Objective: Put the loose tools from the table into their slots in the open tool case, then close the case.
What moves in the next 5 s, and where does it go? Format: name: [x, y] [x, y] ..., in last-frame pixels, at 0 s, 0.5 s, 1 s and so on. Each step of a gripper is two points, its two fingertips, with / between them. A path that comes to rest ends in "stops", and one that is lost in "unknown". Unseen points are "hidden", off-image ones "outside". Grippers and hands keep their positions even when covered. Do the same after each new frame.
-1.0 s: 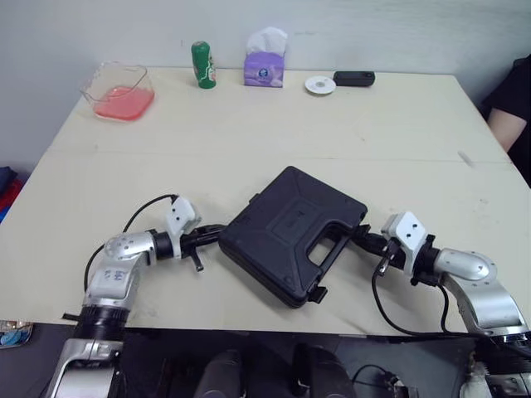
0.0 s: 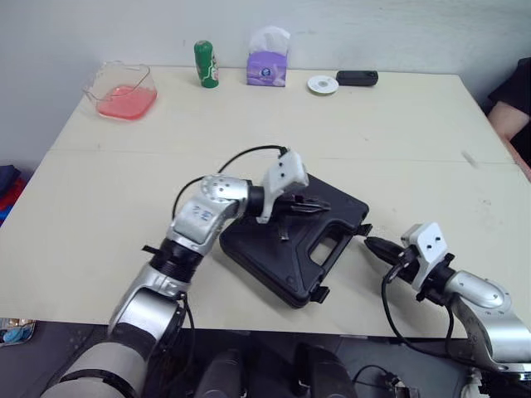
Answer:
left gripper: [330, 205]/[330, 209] [356, 206]/[355, 210] [349, 208]/[348, 212] [344, 210]/[344, 214] [342, 215]/[342, 219] [331, 228]/[330, 232] [313, 252]/[310, 258] [303, 270]/[301, 275] [301, 272]/[299, 277] [299, 273]/[297, 278] [269, 260]/[272, 270]
right gripper: [365, 239]/[364, 242] [362, 238]/[361, 241] [358, 231]/[357, 234] [353, 224]/[352, 228] [355, 224]/[354, 227] [365, 244]/[364, 248] [354, 283]/[353, 288] [324, 300]/[323, 306] [314, 294]/[313, 300] [313, 294]/[312, 300] [333, 275]/[329, 287]

